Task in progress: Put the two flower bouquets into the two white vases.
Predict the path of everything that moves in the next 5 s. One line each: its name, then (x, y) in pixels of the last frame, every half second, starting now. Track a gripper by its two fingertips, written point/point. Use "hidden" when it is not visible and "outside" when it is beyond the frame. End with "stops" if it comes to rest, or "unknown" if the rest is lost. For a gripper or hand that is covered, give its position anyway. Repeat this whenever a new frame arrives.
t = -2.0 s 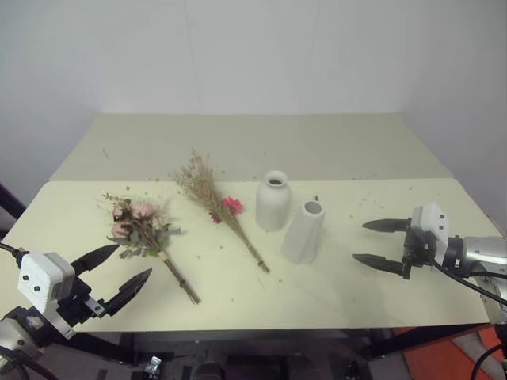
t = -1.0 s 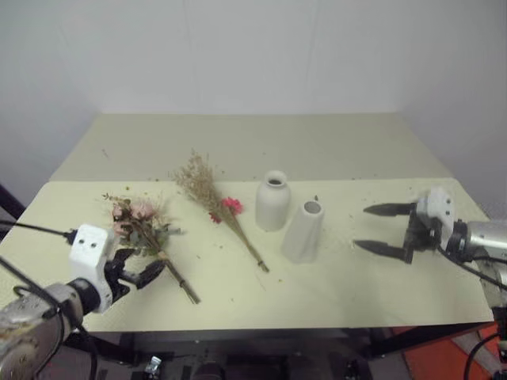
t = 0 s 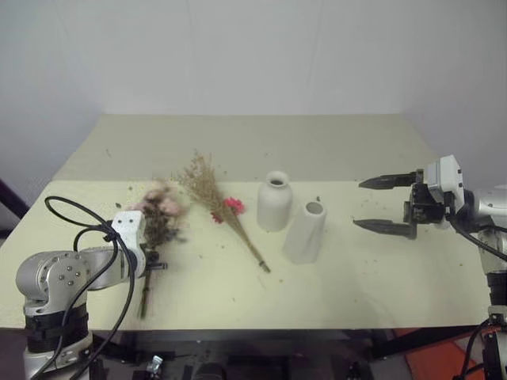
pink rose bouquet: (156, 228) (109, 177) (157, 62) (235, 26) (284, 28) (300, 51) (306, 63) (304, 103) (296, 120) stops
left gripper: (151, 253)/(158, 256) (109, 215)/(116, 218) (161, 118)/(168, 120) (235, 78)/(242, 80) (284, 78)/(290, 80) (292, 109)/(298, 112) (295, 121)/(301, 123) (282, 145)/(300, 157) (257, 157)/(284, 173) (224, 187)/(251, 196) (221, 208)/(245, 218)
right gripper: (358, 185)/(353, 222) (363, 186)/(355, 220) (375, 185)/(365, 210) (383, 191)/(371, 215) (389, 196)/(375, 220) (387, 193)/(373, 218) (385, 192)/(371, 218) (383, 190)/(369, 216) (375, 188)/(363, 214) (369, 181)/(359, 211) (364, 176)/(357, 207)

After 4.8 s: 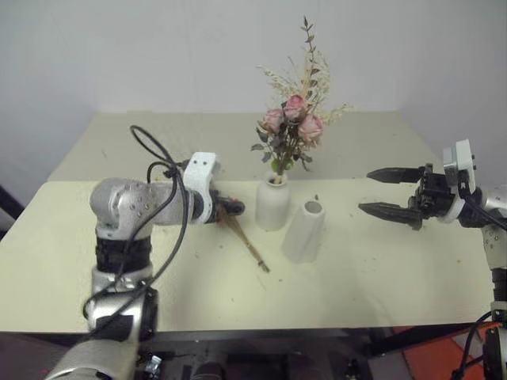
dried grass bouquet with magenta flower: (215, 203) (215, 203) (218, 201) (225, 196) (202, 170) (183, 97) (244, 60) (317, 64) (347, 77) (348, 89) (334, 92)
left gripper: (220, 195)/(243, 207) (221, 227)/(247, 234) (226, 237)/(248, 238) (224, 231)/(236, 232) (199, 214)/(205, 215) (192, 160)/(198, 162) (251, 129)/(257, 133) (312, 133)/(318, 137) (335, 152)/(340, 156) (333, 166)/(337, 170) (326, 169)/(331, 173)
right gripper: (366, 175)/(358, 206) (362, 178)/(355, 209) (359, 181)/(352, 212) (357, 183)/(350, 214) (356, 185)/(349, 215) (361, 187)/(353, 217) (371, 193)/(363, 222) (382, 197)/(374, 227) stops

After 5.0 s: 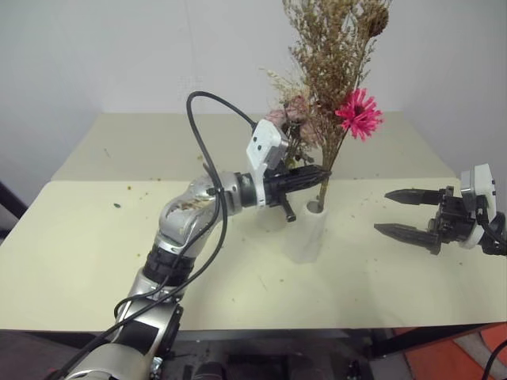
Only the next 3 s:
dried grass bouquet with magenta flower: (334, 92) (329, 90) (323, 104) (332, 141) stops
left gripper: (326, 169)/(331, 173) (322, 167)/(327, 171) (315, 180)/(320, 184) (303, 177)/(325, 207) (231, 192)/(252, 219) (167, 205)/(194, 226) (149, 199)/(180, 219)
right gripper: (384, 196)/(374, 226) (383, 193)/(372, 223) (381, 191)/(371, 221) (380, 191)/(370, 221) (371, 193)/(362, 222) (364, 197)/(355, 225) (365, 199)/(356, 224)

